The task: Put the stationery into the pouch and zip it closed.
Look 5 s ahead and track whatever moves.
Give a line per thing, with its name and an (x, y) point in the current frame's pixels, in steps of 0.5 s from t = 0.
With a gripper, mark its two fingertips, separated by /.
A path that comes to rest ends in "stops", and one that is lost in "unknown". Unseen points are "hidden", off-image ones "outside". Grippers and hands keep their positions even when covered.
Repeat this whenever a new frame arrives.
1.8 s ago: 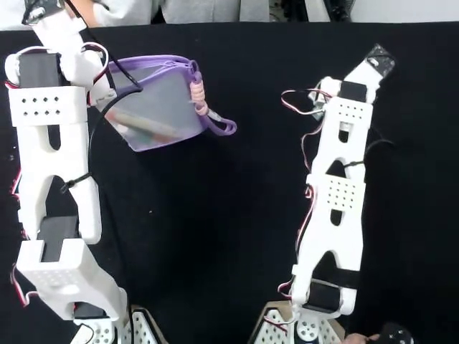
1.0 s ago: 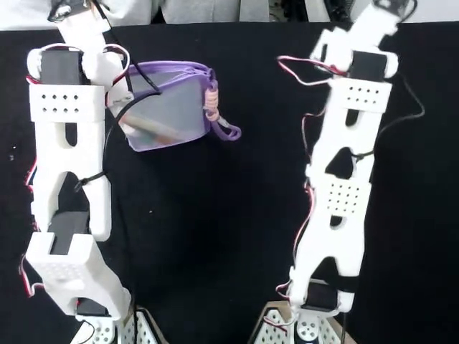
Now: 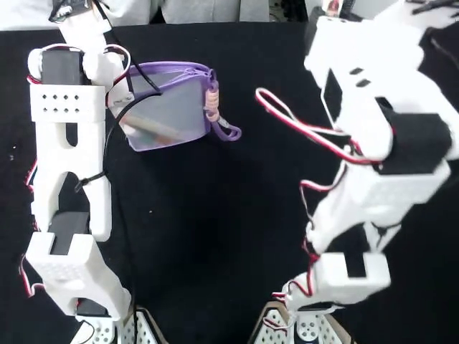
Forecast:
purple mesh zipper pouch: (164, 105) (164, 105) (164, 105) (164, 105) (164, 105) (164, 105) (164, 106) (164, 106) (164, 105) (162, 104) (153, 100)
small white and green box: (332, 4) (303, 35) (269, 44) (231, 40) (193, 35) (174, 42) (170, 56) (176, 83) (188, 142) (203, 201) (224, 247)
left gripper: (129, 80)/(135, 77) (129, 80)/(135, 77) (129, 80)/(135, 77) (129, 80)/(135, 77) (129, 80)/(135, 77) (129, 80)/(135, 77) (129, 80)/(135, 77) (129, 80)/(135, 77) (129, 80)/(134, 77) (125, 79)/(130, 77) (107, 76)/(113, 73)
right gripper: (316, 10)/(347, 9) (289, 45)/(317, 45) (257, 55)/(282, 54) (220, 50)/(244, 46) (184, 44)/(205, 37) (166, 51)/(185, 42) (163, 65)/(181, 57) (165, 69)/(182, 61) (166, 71)/(178, 65) (171, 80)/(181, 74) (192, 114)/(204, 108)

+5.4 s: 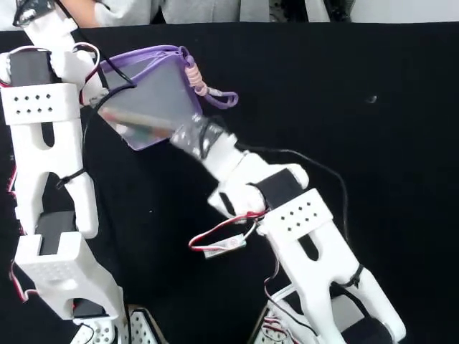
purple mesh zipper pouch: (149, 97) (143, 91) (121, 81) (98, 71) (119, 75) (161, 91) (195, 109) (192, 107) (189, 106) stops
small white and green box: (224, 247) (224, 247) hidden hidden hidden (248, 134) (253, 104) (232, 85) (213, 69) (206, 62) (208, 68)
left gripper: (101, 74)/(107, 71) (93, 70)/(98, 67) (68, 68)/(73, 64) (44, 65)/(49, 61) (76, 68)/(81, 64) (126, 75)/(131, 73) (159, 83)/(165, 81) (157, 80)/(162, 79) (153, 79)/(159, 77) stops
right gripper: (204, 161)/(218, 153) (214, 251)/(231, 231) (213, 251)/(226, 235) (212, 251)/(221, 239) (223, 196)/(238, 182) (236, 139)/(259, 125) (239, 103)/(266, 94) (217, 85)/(243, 79) (200, 70)/(224, 66) (192, 63)/(217, 60) (194, 67)/(219, 66)

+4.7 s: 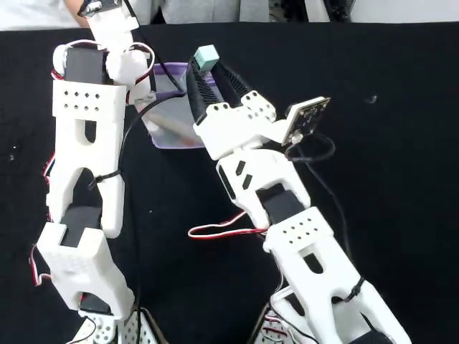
small white and green box: (206, 60) (210, 73) (199, 57) (200, 55) (197, 54) (192, 56) (195, 128) (197, 129) stops
right gripper: (191, 61)/(216, 59) (196, 72)/(221, 71) (186, 56)/(212, 53) (186, 54)/(212, 52) (184, 53)/(209, 50) (180, 55)/(203, 52) (179, 56)/(198, 46) (231, 69)/(254, 63) (283, 82)/(311, 81) (237, 111)/(256, 99) (230, 108)/(249, 100)

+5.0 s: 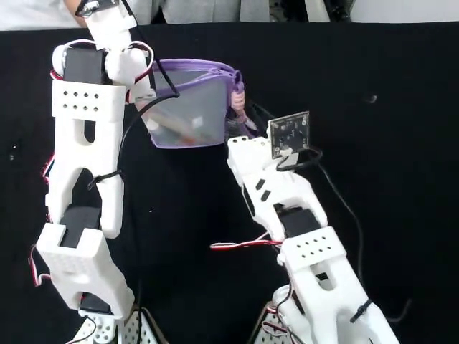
purple mesh zipper pouch: (189, 103) (188, 102) (188, 102) (189, 102) (192, 96) (196, 88) (239, 79) (261, 82) (281, 101) (280, 111) (274, 118)
small white and green box: (199, 129) (198, 128) (198, 128) (198, 129) (201, 126) (208, 128) (231, 129) (239, 132) (241, 138) hidden hidden
left gripper: (149, 76)/(155, 74) (149, 76)/(155, 74) (149, 76)/(155, 74) (149, 76)/(155, 74) (136, 54)/(173, 47) (75, 22)/(123, 11) (95, 46)/(146, 40) (148, 68)/(198, 71) (186, 84)/(224, 91) (187, 98)/(225, 110) (181, 110)/(222, 128)
right gripper: (230, 108)/(249, 100) (228, 99)/(247, 93) (227, 94)/(246, 89) (229, 93)/(245, 87) (231, 79)/(246, 74) (231, 44)/(247, 38) (295, 30)/(309, 26) (325, 62)/(338, 60) (349, 94)/(359, 89) (325, 111)/(337, 105) (290, 126)/(303, 119)

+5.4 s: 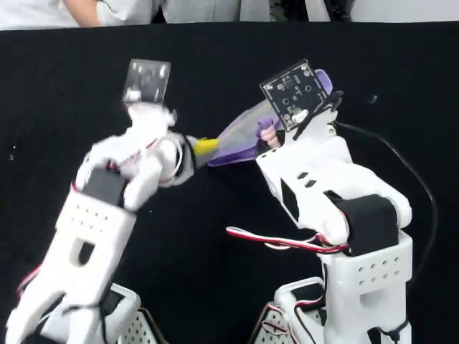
purple mesh zipper pouch: (268, 123) (264, 119) (267, 128) (260, 133) (258, 131) (260, 136) (263, 135) (263, 134) (246, 139) (229, 143) (220, 161)
left gripper: (176, 120)/(219, 143) (216, 148)/(255, 183) (242, 144)/(257, 173) (245, 147)/(250, 154) (232, 150)/(239, 157) (239, 156)/(245, 164) (237, 157)/(242, 168) (239, 156)/(245, 166) (222, 135)/(241, 151) (206, 114)/(238, 136) (178, 96)/(216, 118)
right gripper: (261, 138)/(276, 130) (249, 138)/(265, 130) (248, 140)/(263, 132) (267, 130)/(283, 123) (287, 113)/(302, 108) (314, 103)/(327, 100) (339, 92)/(351, 90) (345, 83)/(356, 83) (346, 89)/(365, 89) (346, 94)/(373, 94) (350, 102)/(382, 103)

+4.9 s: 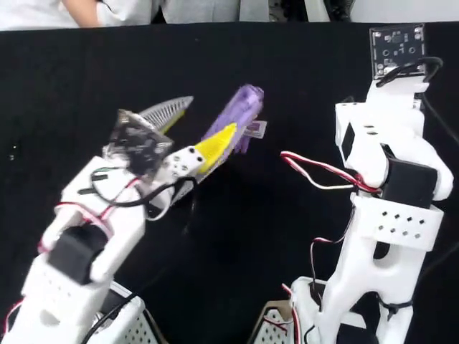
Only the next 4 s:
purple mesh zipper pouch: (215, 147) (238, 215) (242, 229) stops
left gripper: (193, 97)/(236, 123) (116, 91)/(137, 98) (87, 138)/(95, 139) (91, 183)/(98, 184) (97, 201)/(103, 202) (100, 212)/(105, 213) stops
right gripper: (347, 99)/(380, 99) (361, 117)/(392, 119) (373, 151)/(394, 155) (350, 193)/(363, 195) (341, 206)/(351, 207) (335, 216)/(343, 217) (334, 221)/(341, 221) stops

